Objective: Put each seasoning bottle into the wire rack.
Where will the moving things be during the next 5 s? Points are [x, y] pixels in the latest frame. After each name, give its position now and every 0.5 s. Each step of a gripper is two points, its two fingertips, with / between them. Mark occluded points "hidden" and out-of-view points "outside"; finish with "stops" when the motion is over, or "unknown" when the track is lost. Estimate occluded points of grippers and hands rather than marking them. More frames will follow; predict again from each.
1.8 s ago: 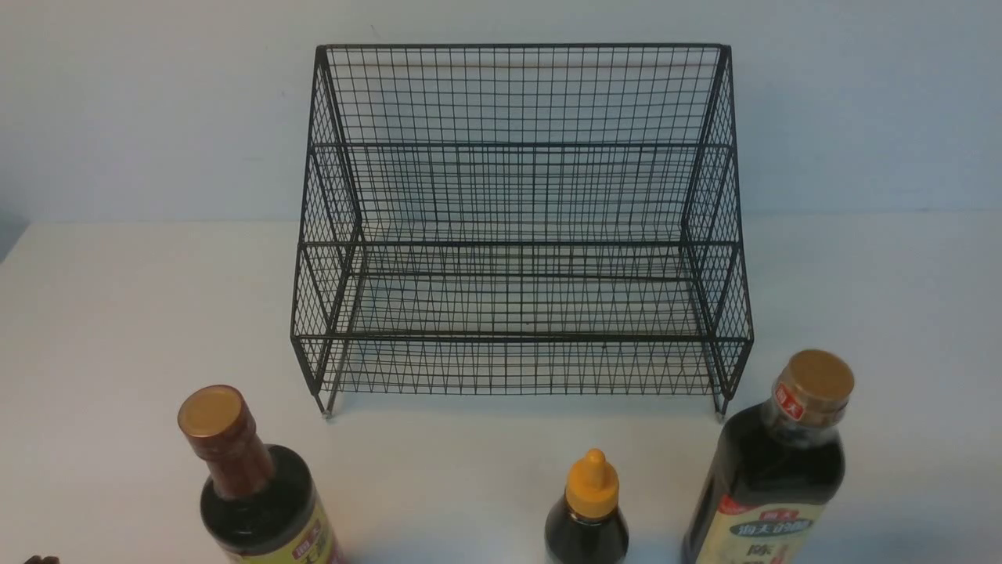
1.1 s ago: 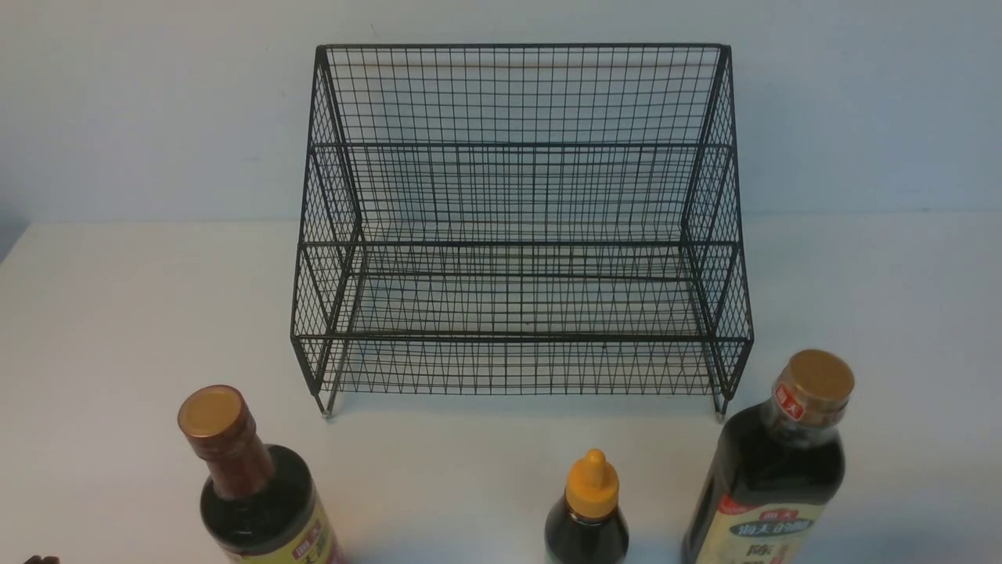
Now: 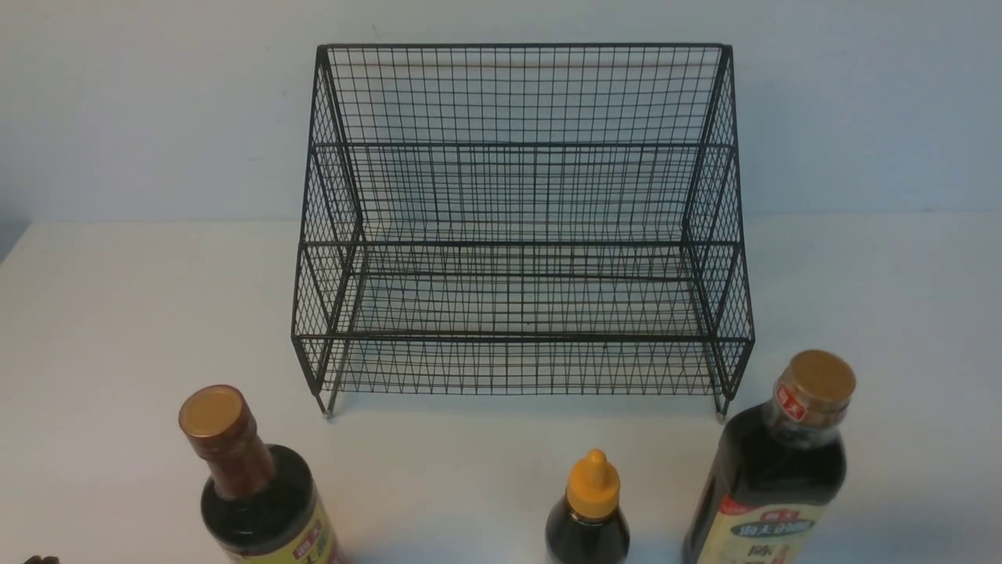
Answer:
dark vinegar bottle with cream label: [767, 483] [767, 483] [767, 483] [767, 483] [767, 483] [772, 485] [767, 352] [782, 159] [737, 188] [705, 244] [700, 258]
robot's right gripper: outside outside [913, 305]/[938, 283] [809, 387]/[860, 361] [756, 406]/[836, 372] [779, 414]/[831, 394] [789, 290]/[843, 271] outside [722, 94]/[775, 72] [686, 162]/[734, 144] [684, 172]/[732, 157]

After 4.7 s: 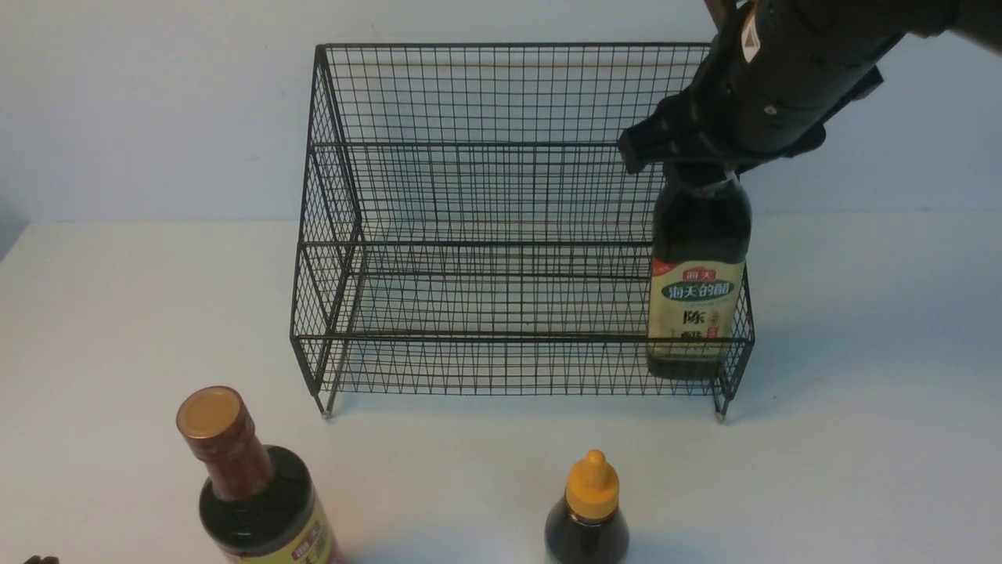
robot's right gripper: [684, 172]/[733, 156] [685, 172]/[734, 156] [702, 133]/[768, 114] outside outside outside outside outside outside outside outside

